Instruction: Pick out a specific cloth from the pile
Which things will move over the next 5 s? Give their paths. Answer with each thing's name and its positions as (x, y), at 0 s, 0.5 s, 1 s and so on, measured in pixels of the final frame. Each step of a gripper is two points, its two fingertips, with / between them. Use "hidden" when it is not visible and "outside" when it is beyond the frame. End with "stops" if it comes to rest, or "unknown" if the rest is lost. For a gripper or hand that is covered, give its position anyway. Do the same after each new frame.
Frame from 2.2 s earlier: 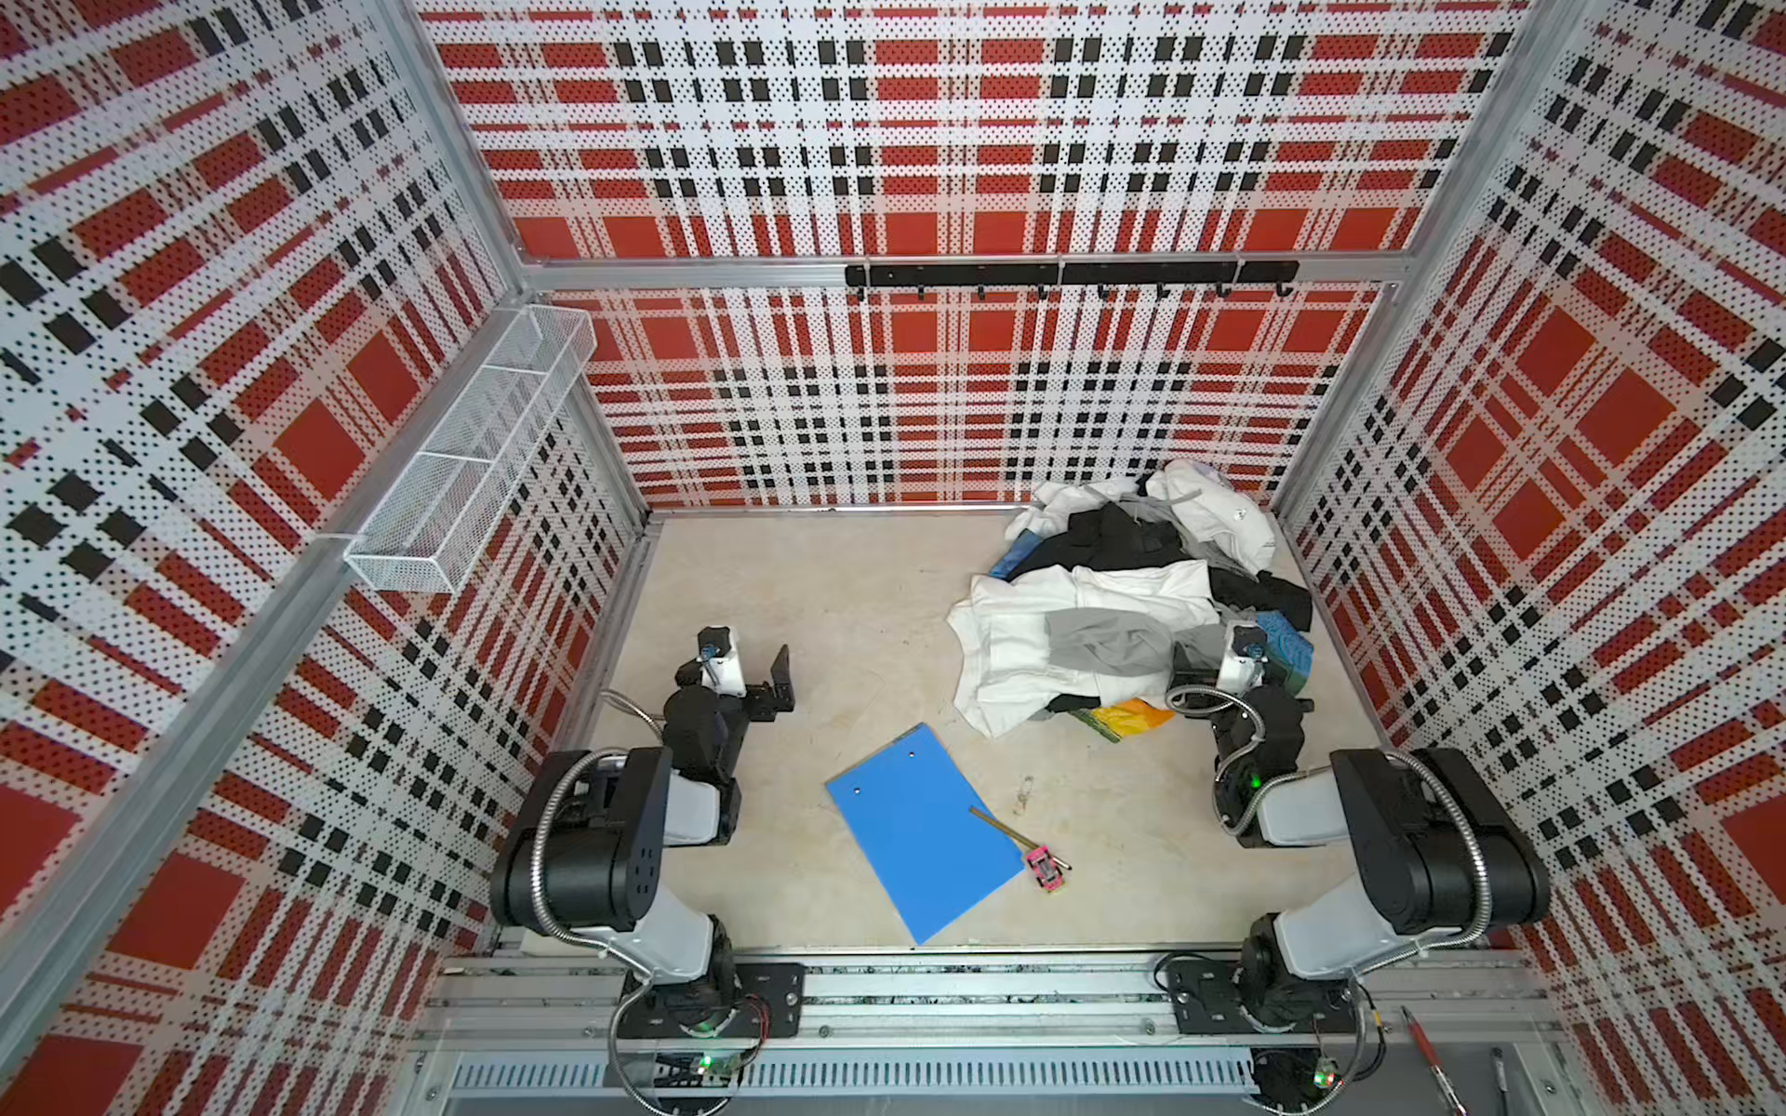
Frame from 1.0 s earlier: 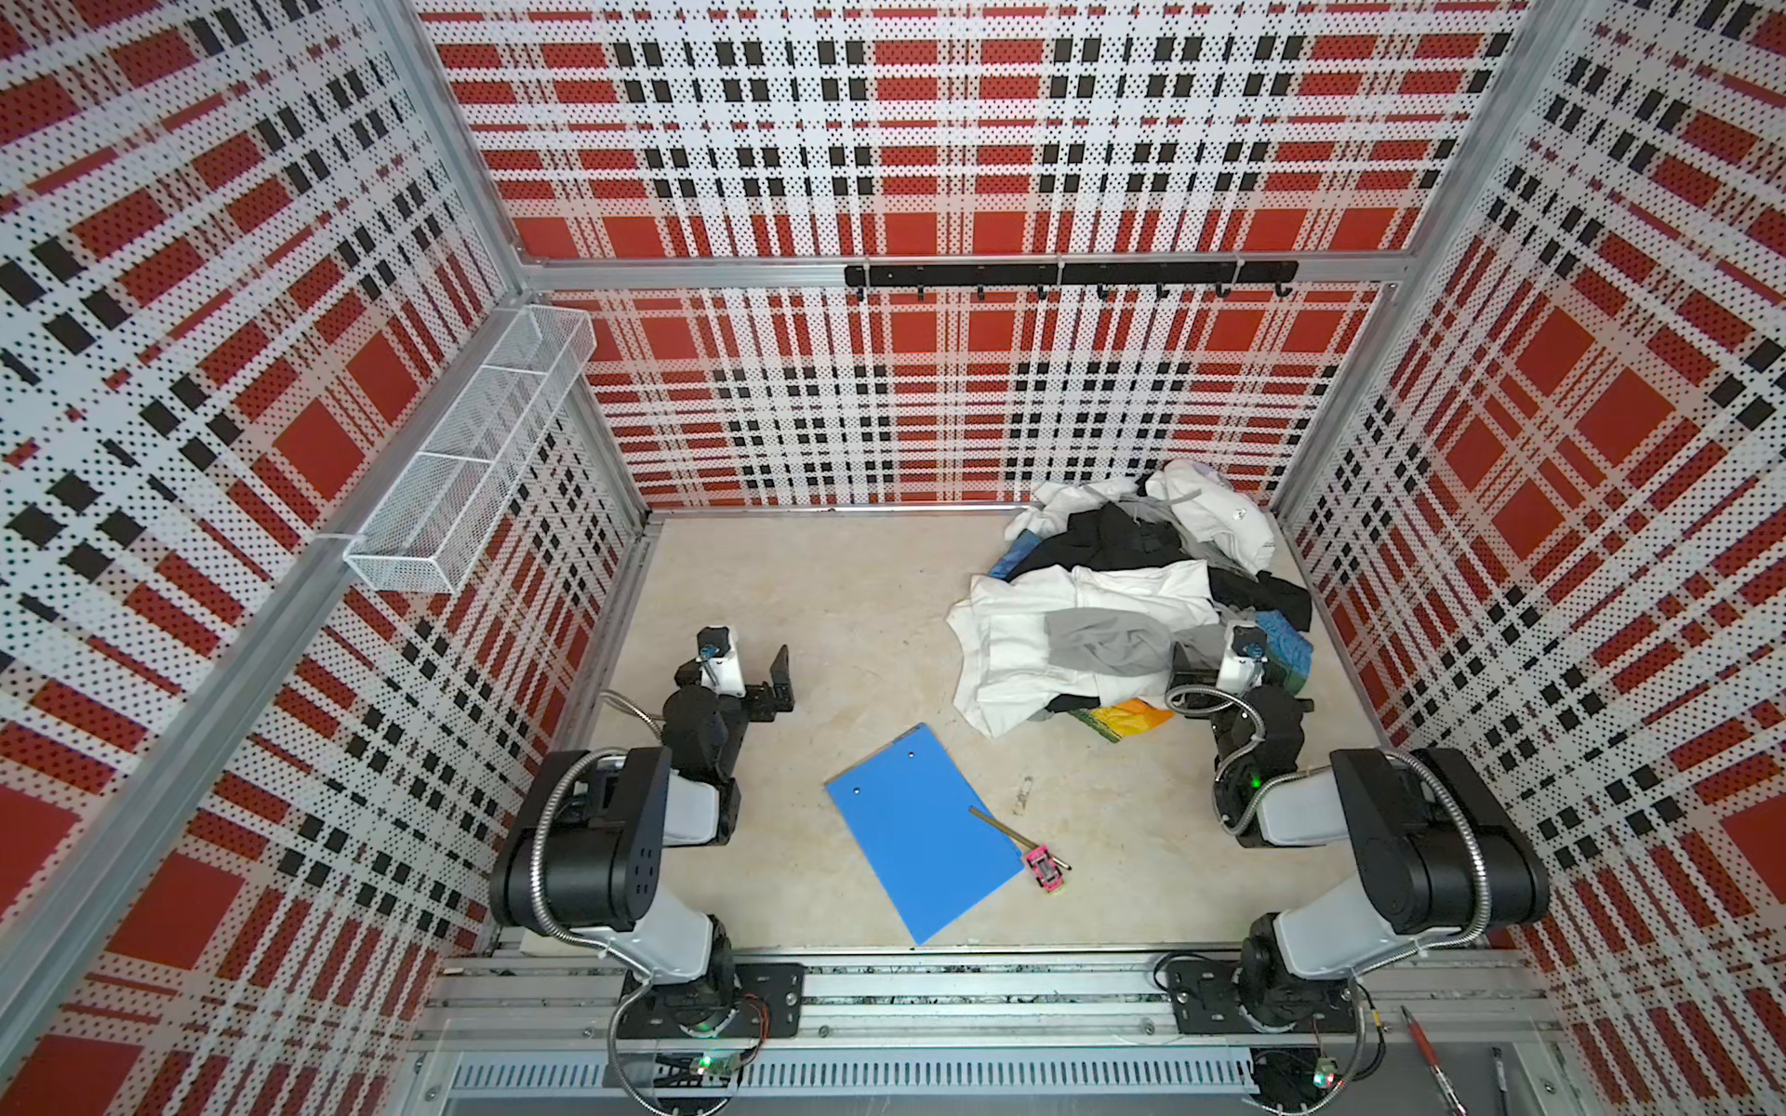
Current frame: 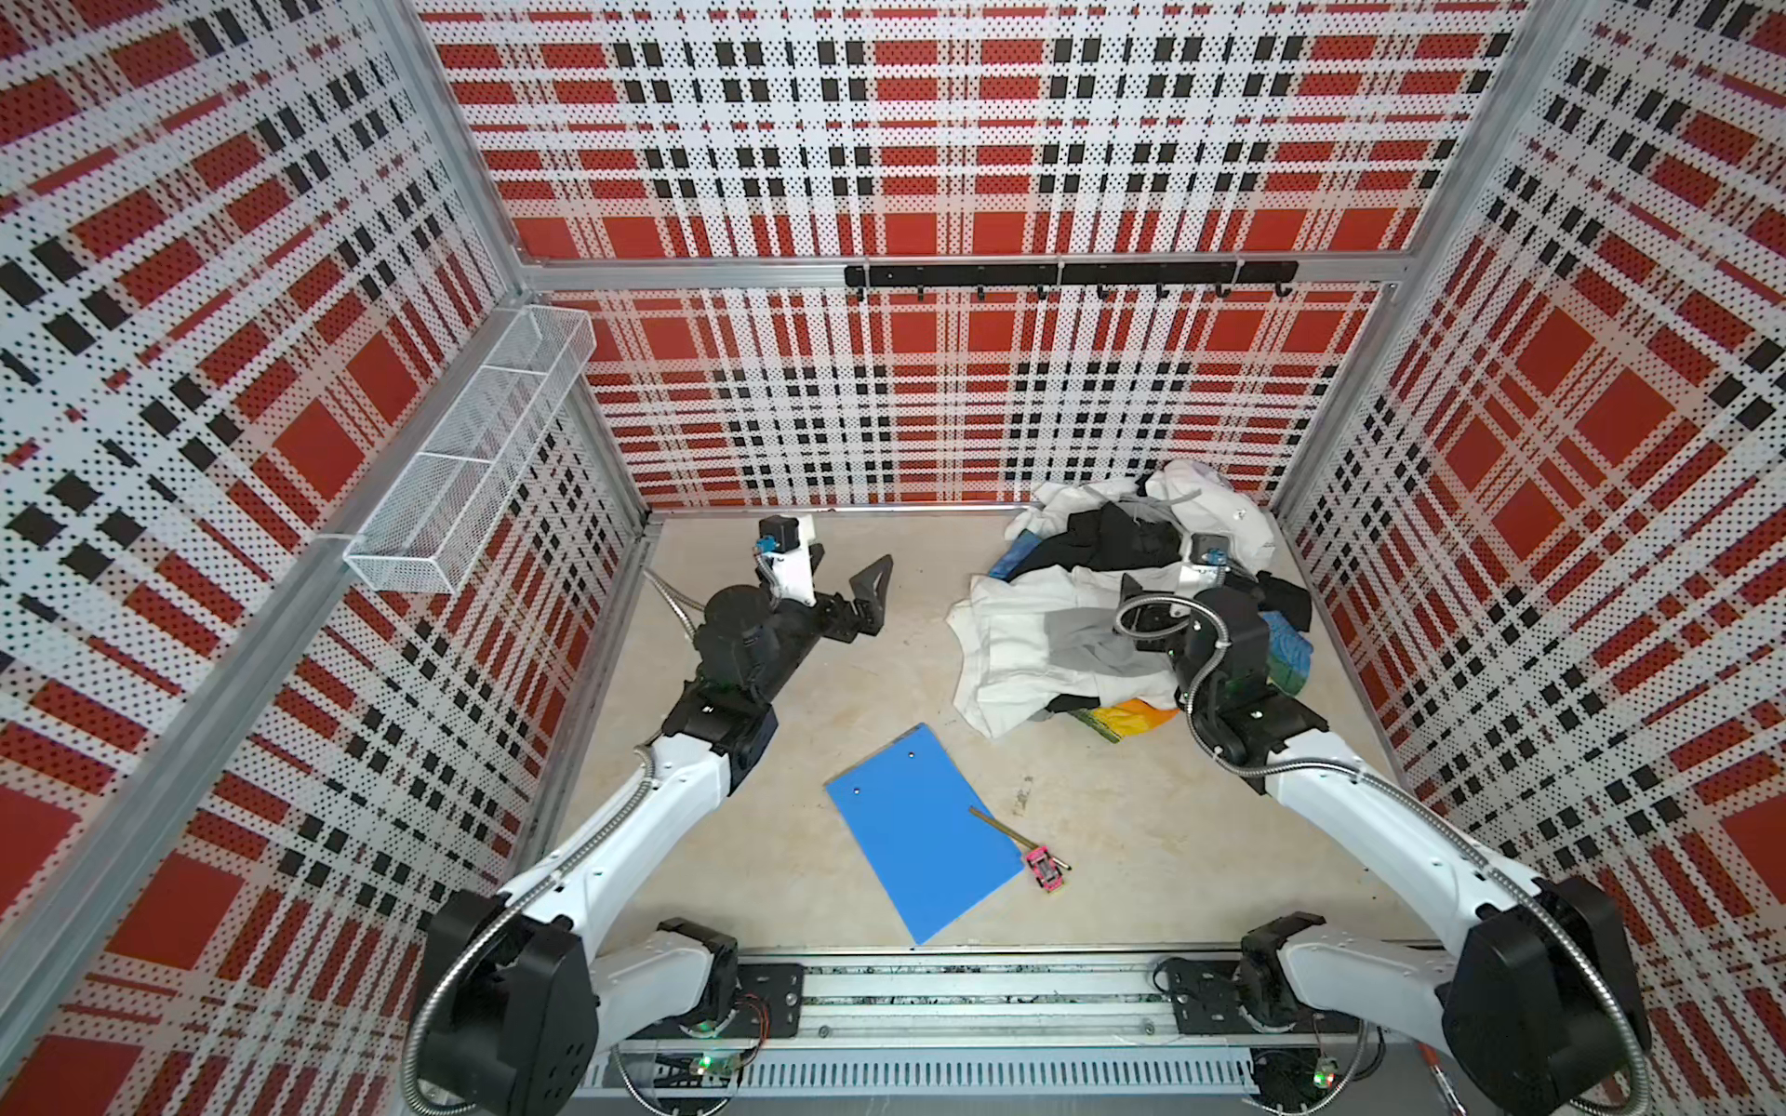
white cloth: (1069, 636) (1069, 636) (1069, 636) (1069, 636) (1069, 635) (1067, 631) (1063, 624) (1067, 593) (1086, 570) stops
gray cloth: (1133, 644) (1133, 644) (1143, 652) (1150, 661) (1151, 664) (1152, 658) (1151, 645) (1169, 631) (1202, 633) stops
left gripper: (893, 555)/(879, 628) (938, 550)/(909, 612) (946, 552)/(911, 611) (945, 555)/(908, 613) (951, 561)/(913, 620) (956, 567)/(919, 626) (958, 570)/(920, 627) (964, 575)/(925, 631) (972, 578)/(931, 635) (987, 588)/(942, 646) (996, 594)/(949, 653)
right gripper: (1125, 575)/(1133, 639) (1071, 650)/(1079, 689) (1054, 675)/(1064, 705) (1050, 686)/(1061, 714) (1054, 695)/(1065, 724) (1056, 692)/(1068, 722) (1066, 666)/(1079, 691) (1091, 603)/(1104, 625) (1144, 555)/(1154, 578) (1165, 559)/(1173, 581) (1167, 560)/(1176, 583)

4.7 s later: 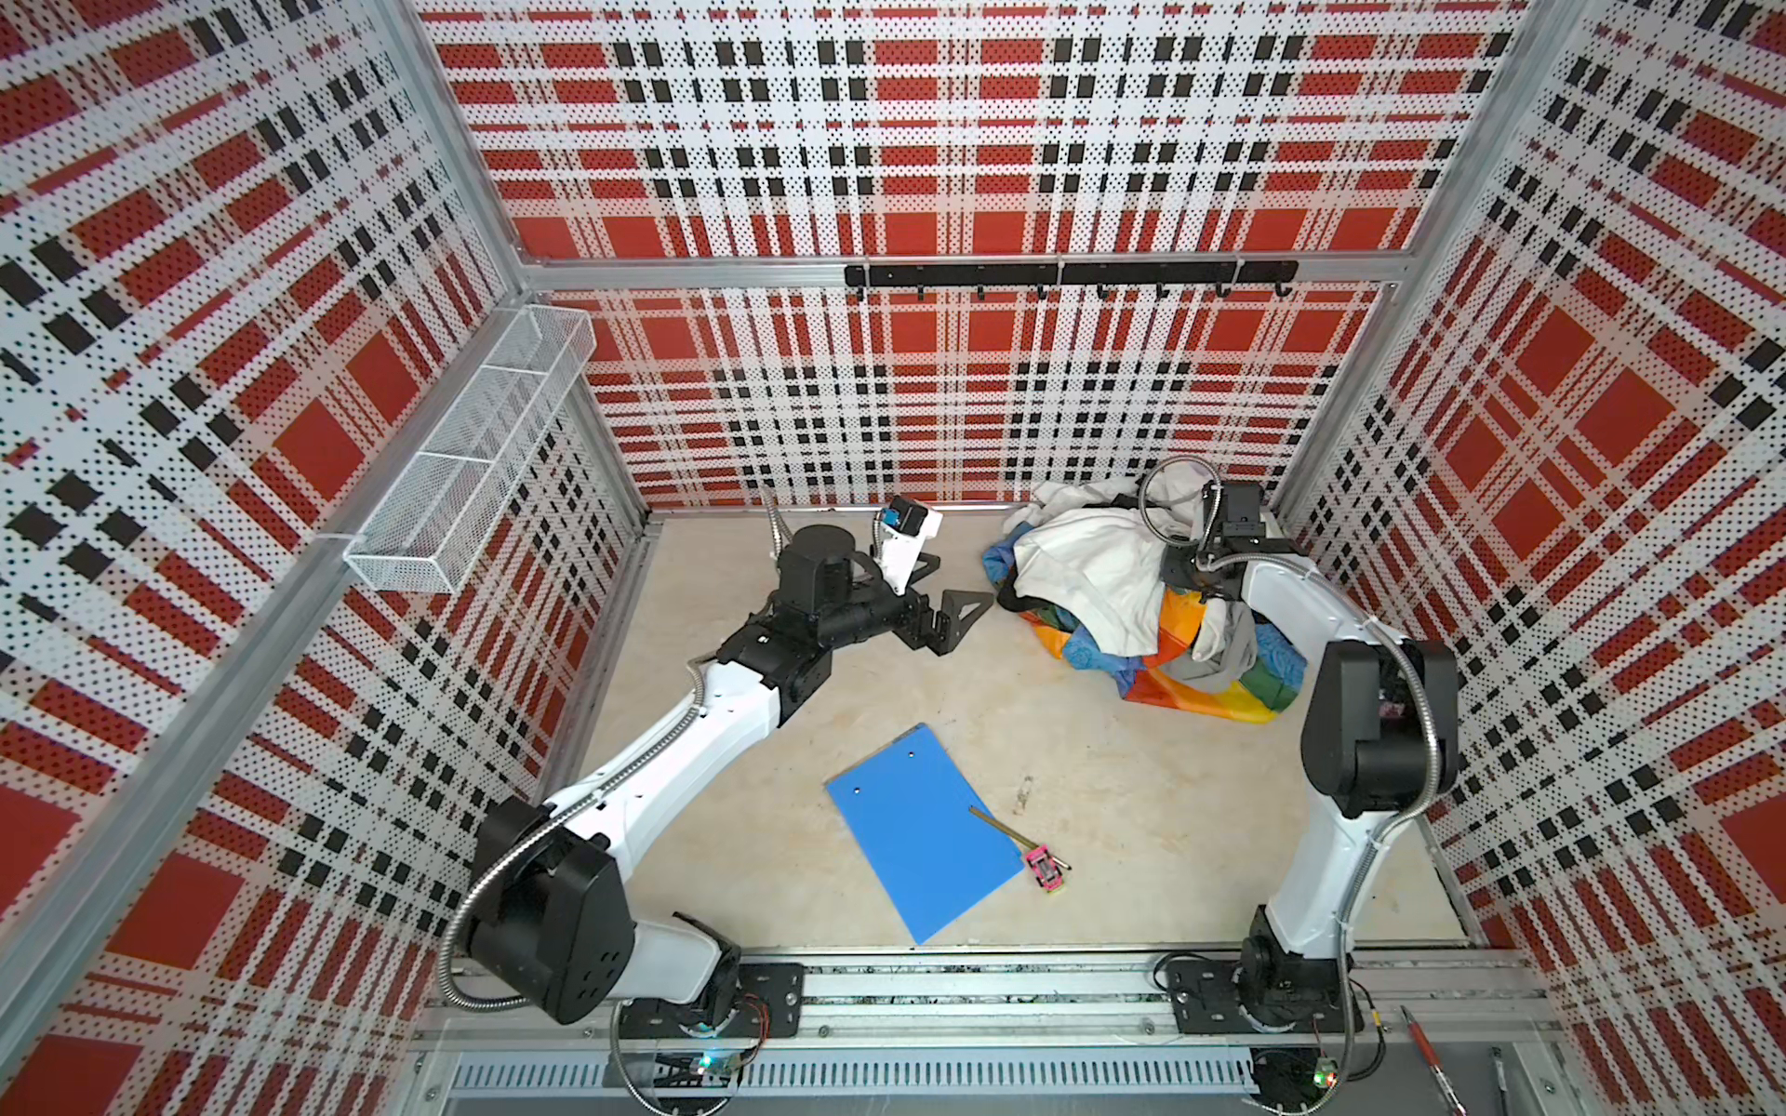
rainbow striped cloth: (1153, 636) (1153, 636) (1144, 634) (1135, 633) (1133, 633) (1126, 629) (1125, 623) (1116, 631) stops
white cloth: (1094, 572) (1092, 578) (1094, 587) (1124, 590) (1141, 589) (1139, 593) (1152, 565) (1137, 558) (1117, 560) (1101, 569) (1105, 569)
gray cloth: (1211, 639) (1213, 639) (1209, 629) (1206, 599) (1206, 583) (1206, 576) (1208, 613) (1207, 627) (1206, 629) (1204, 617) (1200, 597)
left gripper: (996, 594)/(949, 653) (996, 594)/(949, 653) (996, 594)/(949, 653) (996, 594)/(949, 653) (996, 594)/(949, 653) (996, 594)/(949, 653) (999, 594)/(949, 653) (1004, 601)/(955, 660) (1007, 605)/(960, 664) (1009, 607)/(967, 662) (1017, 612)/(1002, 653)
right gripper: (1164, 561)/(1172, 583) (1170, 559)/(1178, 583) (1102, 566)/(1115, 600) (1025, 590)/(1043, 626) (1005, 601)/(1024, 634) (1000, 593)/(1020, 622) (1073, 545)/(1088, 570) (1083, 540)/(1097, 565) (1094, 543)/(1104, 574) (1115, 564)/(1123, 616) (1111, 608)/(1130, 670)

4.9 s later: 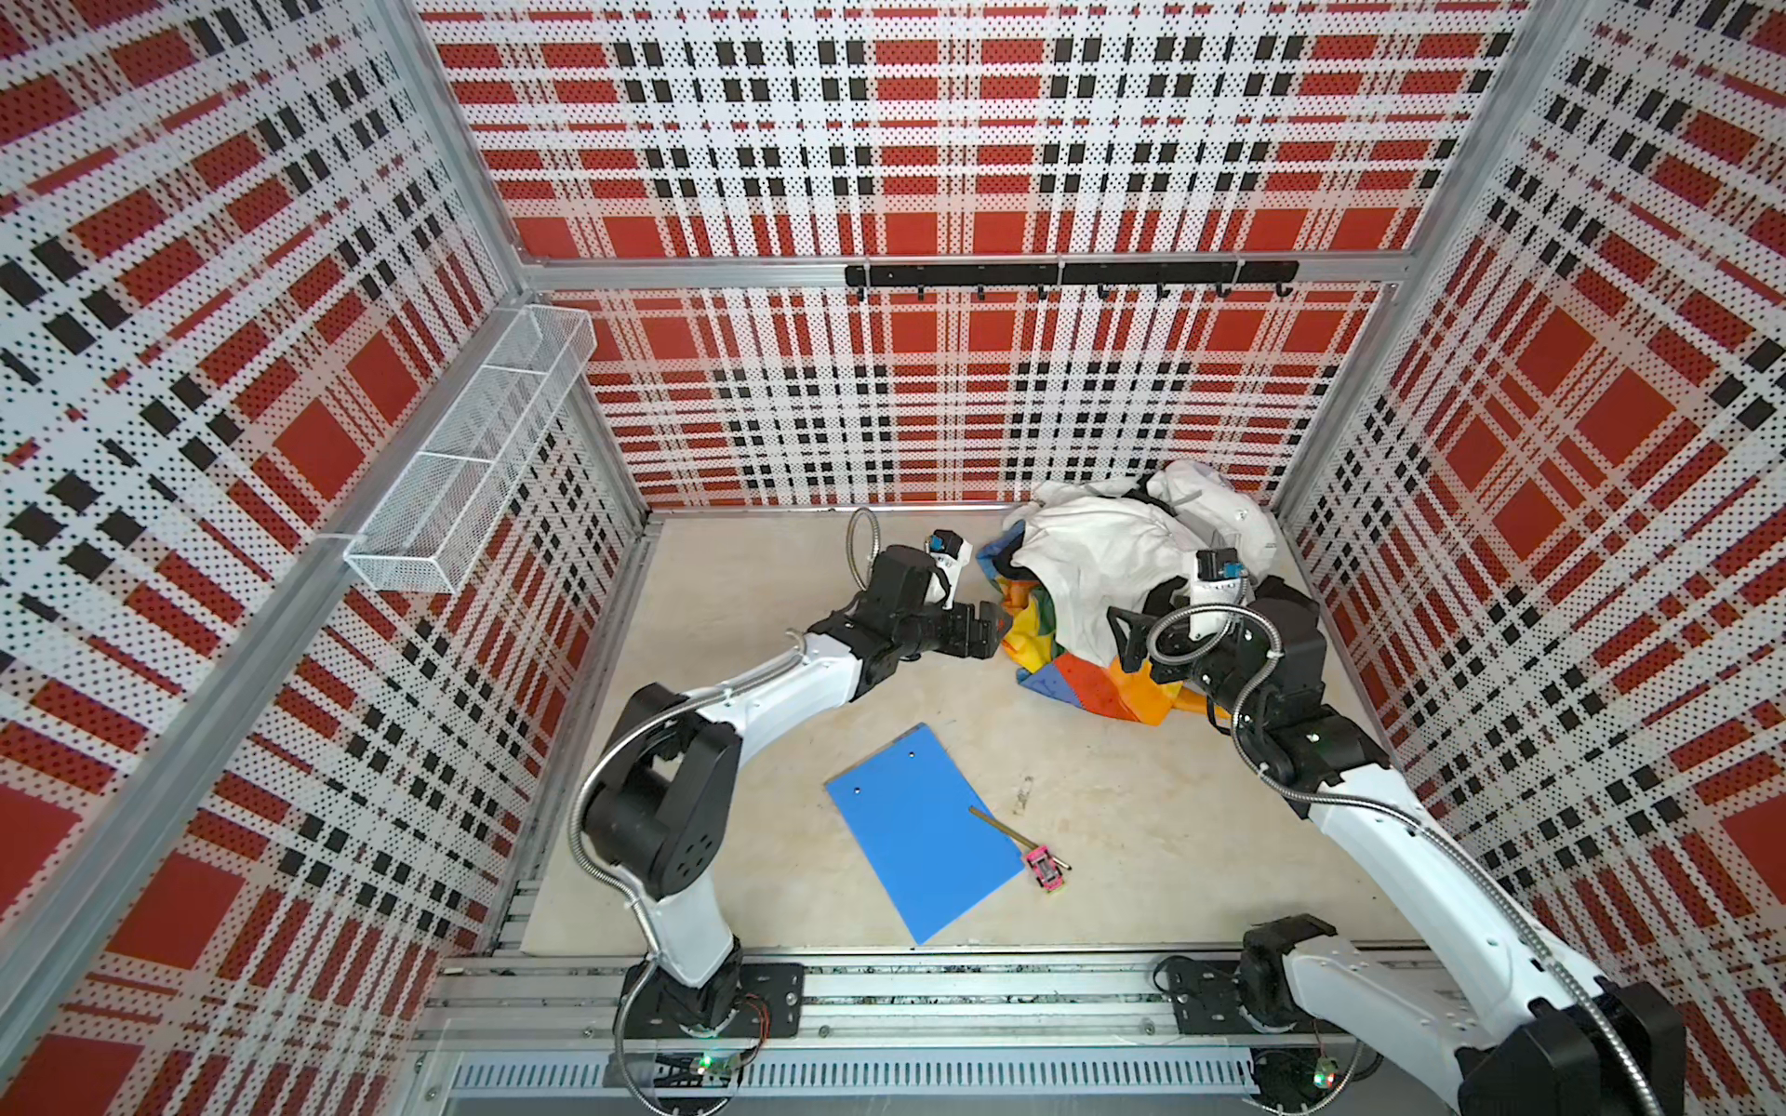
rainbow striped cloth: (1111, 636) (1111, 636) (1111, 636) (1108, 638) (1092, 638) (1054, 589) (1065, 521) (1043, 458) (995, 433) (916, 392) (774, 393)
left gripper: (1013, 614)/(996, 656) (1035, 605)/(1024, 644) (1034, 610)/(1024, 648) (1032, 607)/(1025, 641) (1037, 554)/(1031, 578) (1058, 435)/(1052, 454) (1072, 338)/(1067, 352) (1030, 236)/(1035, 246) (963, 157)/(976, 165) (831, 91)/(845, 97) (658, 71)/(675, 77)

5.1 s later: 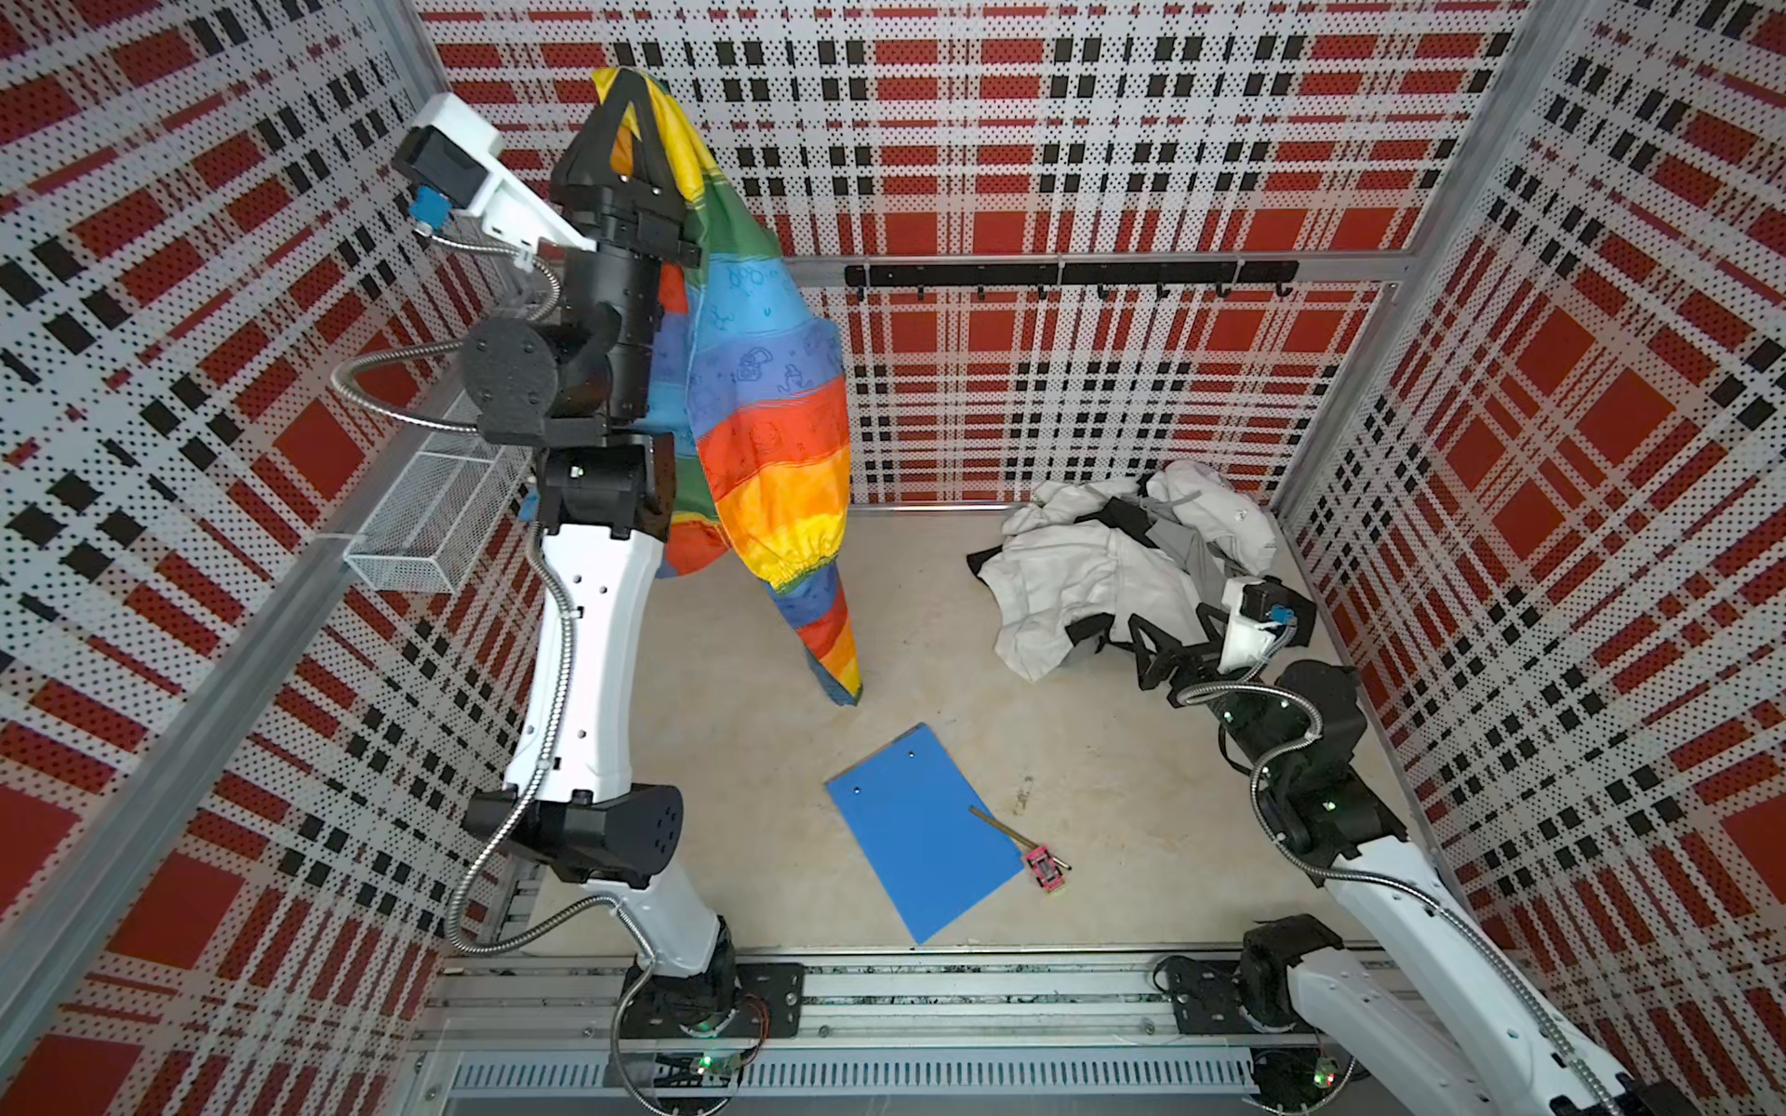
rainbow striped cloth: (742, 396) (714, 432) (792, 550) (829, 617) (834, 631) (824, 627) stops
left gripper: (622, 70)/(639, 75) (606, 139)/(620, 148) (748, 382)/(756, 393) (784, 502)/(790, 516) (792, 541)/(801, 569) (751, 526)/(766, 557) (749, 534)/(767, 572) (831, 600)/(845, 646) (823, 579)/(834, 622) (819, 551)/(830, 589) (823, 525)/(832, 572)

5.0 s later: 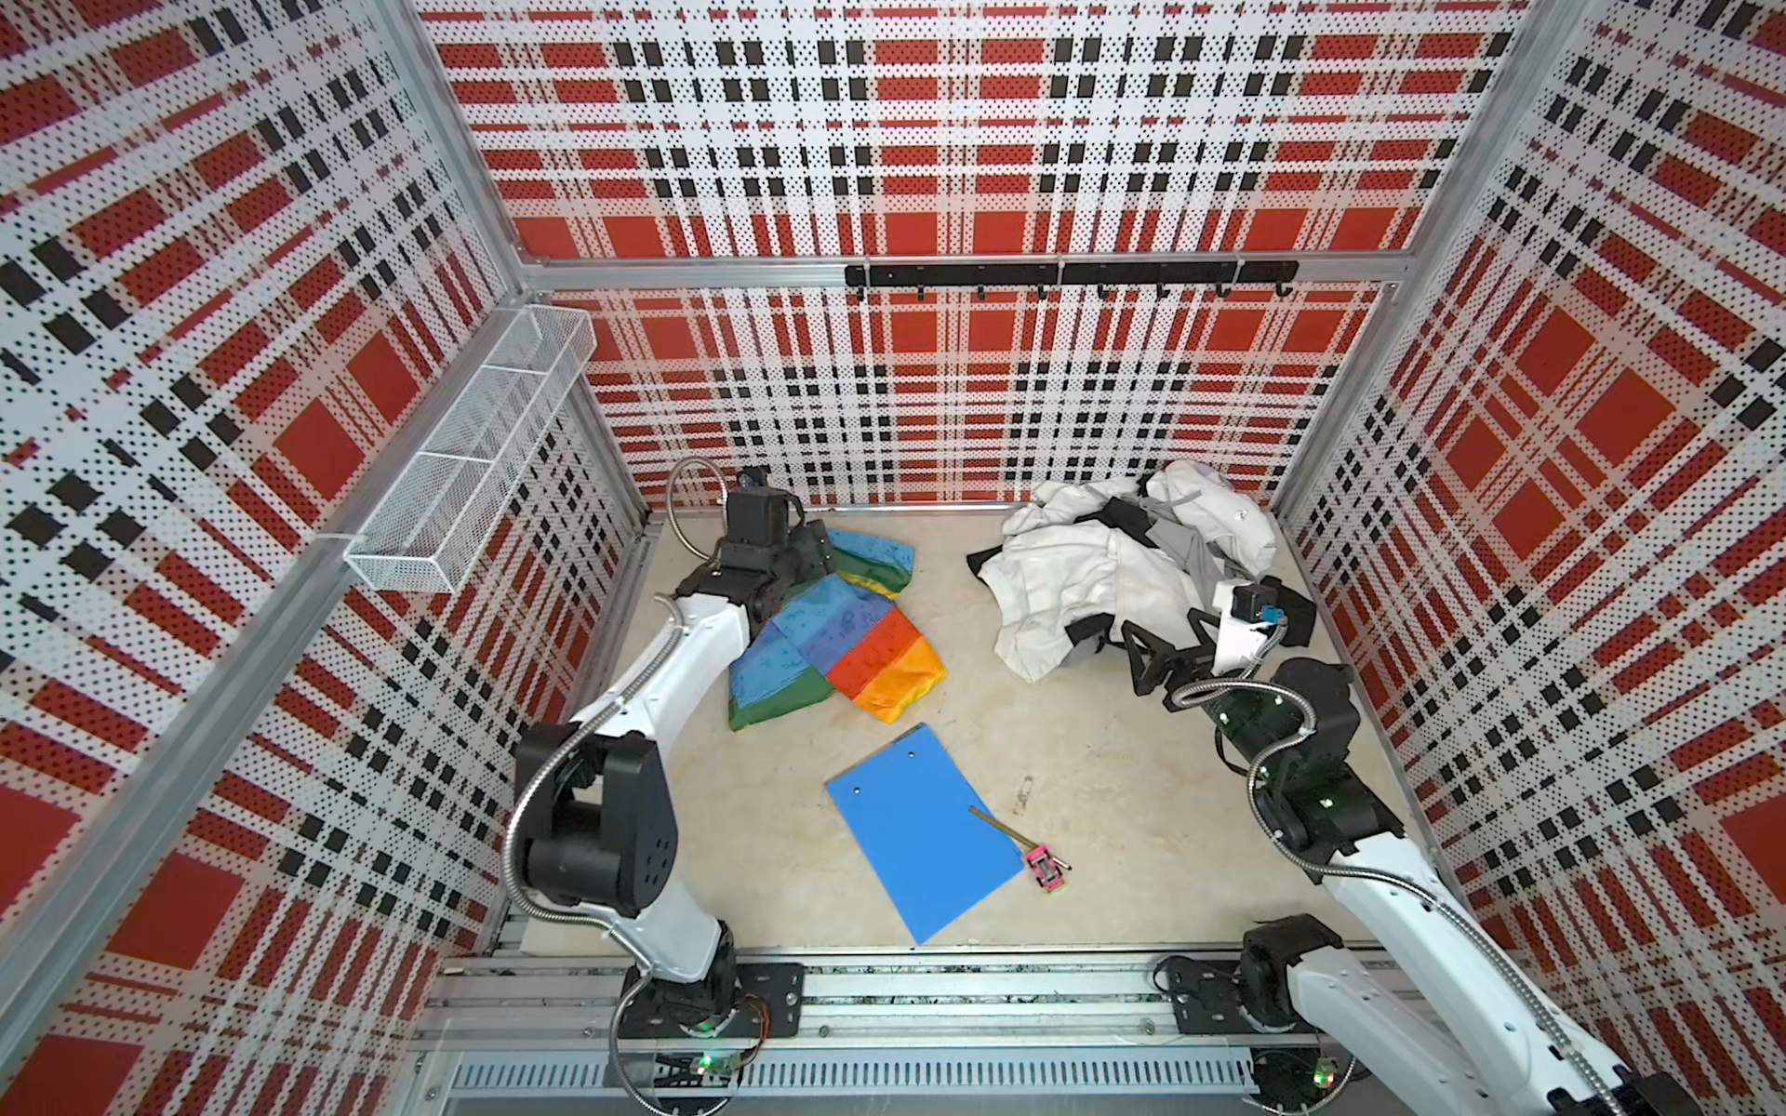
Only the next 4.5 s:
left gripper: (823, 525)/(832, 572) (887, 600)/(882, 644) (848, 572)/(851, 611) (846, 570)/(849, 621) (827, 618)/(833, 674) (801, 653)/(808, 709) stops
right gripper: (1122, 622)/(1136, 692) (1119, 622)/(1133, 692) (1122, 622)/(1136, 692) (1124, 616)/(1136, 686) (1145, 620)/(1148, 685) (1164, 638)/(1158, 695) (1168, 650)/(1160, 702) stops

